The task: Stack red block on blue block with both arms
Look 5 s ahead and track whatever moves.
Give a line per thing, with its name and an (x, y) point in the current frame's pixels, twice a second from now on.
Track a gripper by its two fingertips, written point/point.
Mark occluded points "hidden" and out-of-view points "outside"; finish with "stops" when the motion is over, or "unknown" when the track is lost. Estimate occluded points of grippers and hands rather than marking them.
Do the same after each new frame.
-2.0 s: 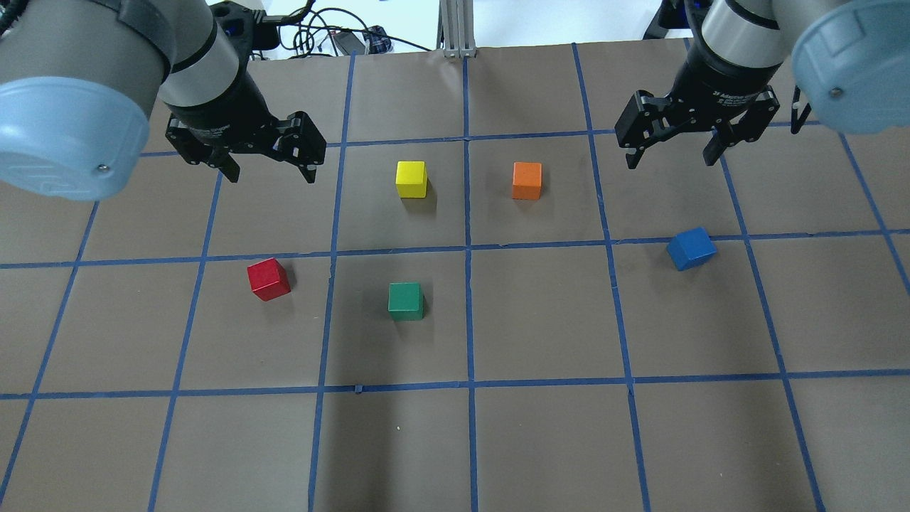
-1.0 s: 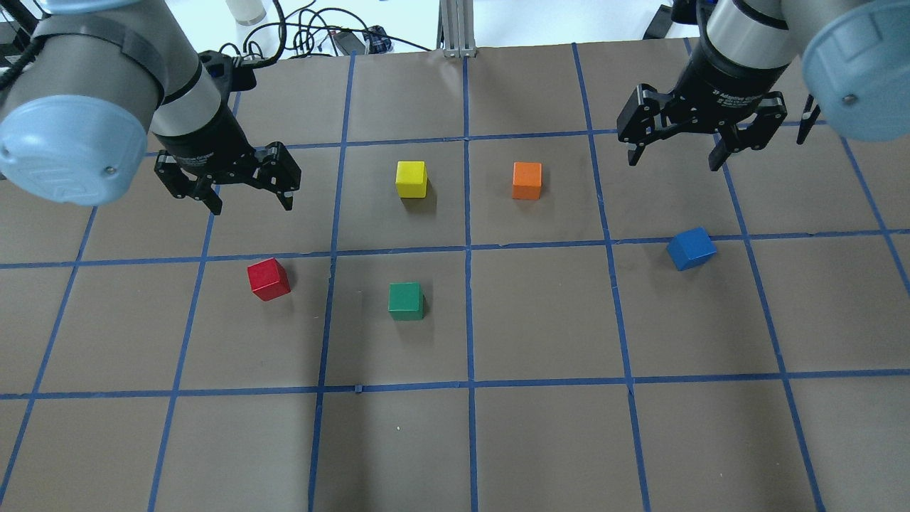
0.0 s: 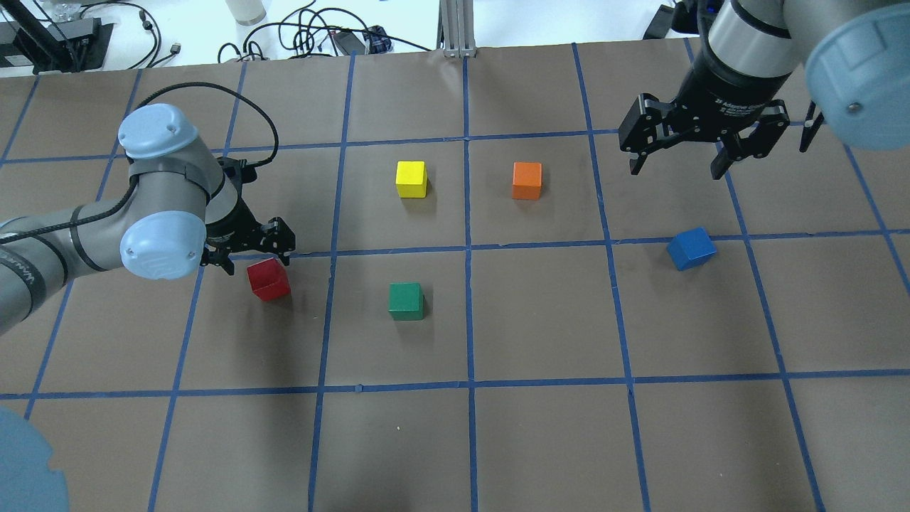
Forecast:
red block: (269, 279) (268, 277) (276, 258) (359, 225) (436, 219) (466, 226) (459, 240) stops
robot's left gripper: (234, 271)/(284, 262) (249, 279)/(284, 273) (262, 258)/(292, 253) (350, 210)/(379, 210) (428, 216)/(459, 217) (452, 223)/(481, 224) (443, 234)/(476, 235) (419, 187)/(471, 186) (290, 161)/(352, 154) (188, 172)/(264, 169) (186, 170)/(261, 168)
robot's right gripper: (636, 169)/(711, 173) (637, 172)/(713, 177) (637, 179)/(712, 184) (638, 179)/(713, 184) (642, 178)/(717, 182) (650, 183)/(726, 185) (648, 189)/(724, 191) (639, 191)/(713, 195) (631, 194)/(703, 198) (622, 188)/(691, 193) (567, 173)/(629, 175)

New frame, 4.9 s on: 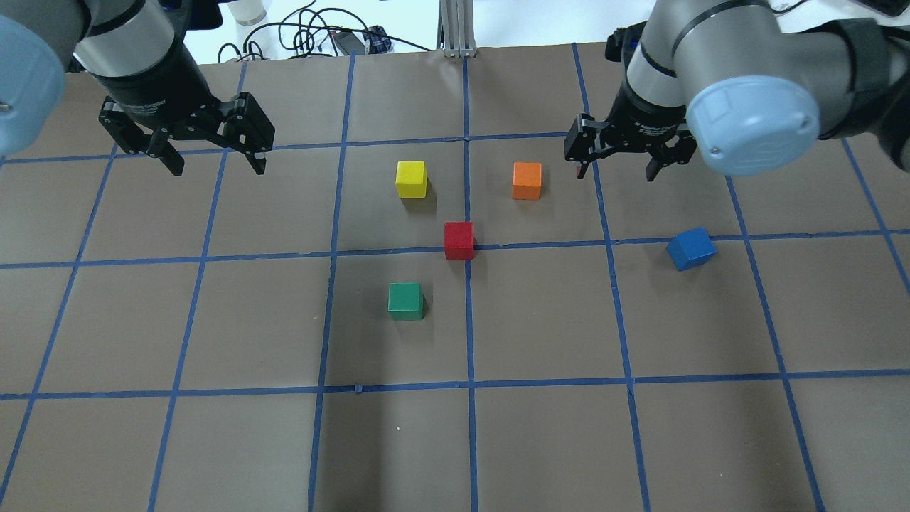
red block: (459, 240) (459, 240) (459, 240) (459, 240) (459, 240) (459, 239) (463, 234) (492, 198) (604, 175) (672, 193) (700, 210)
robot's right gripper: (582, 173)/(646, 175) (510, 180)/(566, 181) (478, 202)/(531, 202) (451, 221)/(502, 221) (437, 235)/(486, 235) (437, 239)/(483, 239) (445, 232)/(475, 232) (477, 195)/(509, 197) (585, 169)/(619, 171) (661, 191)/(694, 187) (685, 211)/(716, 202)

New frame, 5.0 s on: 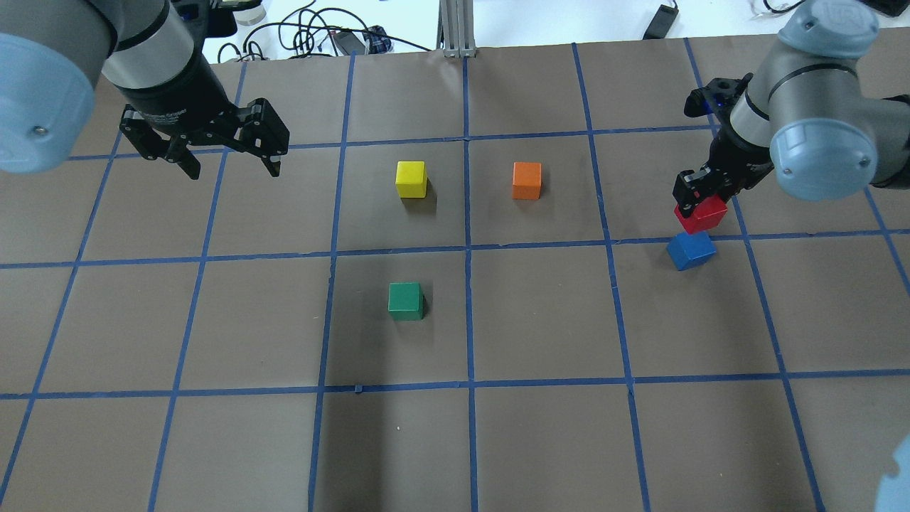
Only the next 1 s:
red block: (701, 212) (698, 223) (697, 234)
robot's right gripper: (686, 212)/(716, 204) (684, 224)/(714, 215) (682, 233)/(712, 225)

